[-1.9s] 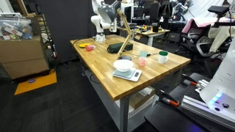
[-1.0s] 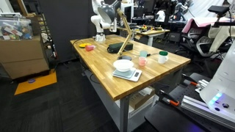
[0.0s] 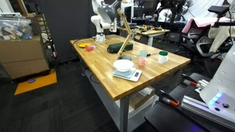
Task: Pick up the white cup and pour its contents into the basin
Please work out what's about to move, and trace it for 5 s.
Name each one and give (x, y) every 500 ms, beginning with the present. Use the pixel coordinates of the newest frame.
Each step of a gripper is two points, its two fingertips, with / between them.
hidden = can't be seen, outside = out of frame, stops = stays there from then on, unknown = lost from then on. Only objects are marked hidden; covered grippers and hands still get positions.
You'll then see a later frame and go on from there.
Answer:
gripper: (171, 22)/(156, 22) (189, 20)/(174, 22) (193, 20)/(177, 22) (192, 27)/(177, 29) (184, 37)/(171, 38) (184, 36)/(171, 37) (183, 41)/(170, 42) (181, 44)/(170, 47) (181, 44)/(170, 47) (176, 49)/(166, 52) (171, 52)/(163, 55)

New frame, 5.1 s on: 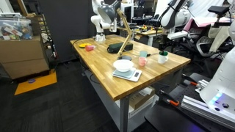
white cup with green interior: (163, 57) (163, 57) (163, 57) (163, 57) (162, 56) (162, 56) (162, 55) (161, 54) (163, 52) (168, 49) (170, 48)
gripper: (171, 52)/(163, 55) (174, 53)/(165, 56) (171, 57)/(162, 59) (170, 58)/(162, 60) (170, 58)/(162, 60) (168, 60)/(165, 61) (167, 61)/(166, 62) (167, 60)/(166, 60) (170, 57)/(169, 58) (177, 53)/(177, 54) (179, 53)/(179, 54)

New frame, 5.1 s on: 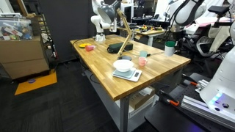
white cup with green interior: (170, 48) (165, 49) (152, 51) (149, 52) (147, 52) (139, 54) (136, 55) (136, 55) (136, 53) (133, 52) (132, 51)
gripper: (179, 53)/(179, 54) (174, 53)/(173, 54) (160, 54)/(160, 55) (159, 54)/(159, 55) (156, 54)/(156, 55) (147, 55)/(148, 56) (145, 54)/(145, 55) (145, 54)/(145, 55) (145, 51)/(146, 52) (140, 49)/(141, 49) (139, 46)/(140, 46)

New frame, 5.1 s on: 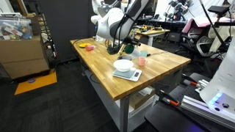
white cup with green interior: (132, 51) (132, 50) (132, 50) (133, 49) (133, 49) (133, 48) (132, 47) (131, 46) (131, 48) (131, 54) (134, 57)
gripper: (139, 45)/(139, 45) (138, 43)/(138, 43) (138, 41)/(138, 41) (137, 41)/(138, 41) (137, 41)/(138, 41) (135, 38)/(136, 38) (130, 37)/(131, 36) (130, 36)/(131, 36) (130, 37)/(131, 37) (134, 45)/(135, 45) (140, 51)/(141, 51)

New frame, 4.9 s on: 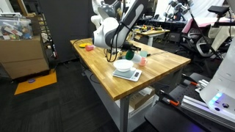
white cup with green interior: (133, 57) (139, 60) (148, 61) (154, 64) (154, 63) (156, 60) stops
gripper: (139, 50)/(140, 50) (148, 55)/(148, 56) (160, 60)/(160, 61) (165, 65)/(165, 66) (165, 65)/(165, 66) (167, 63)/(166, 64) (164, 65)/(163, 66) (164, 64)/(163, 65) (161, 65)/(160, 65) (159, 66)/(157, 66) (161, 66)/(155, 67)

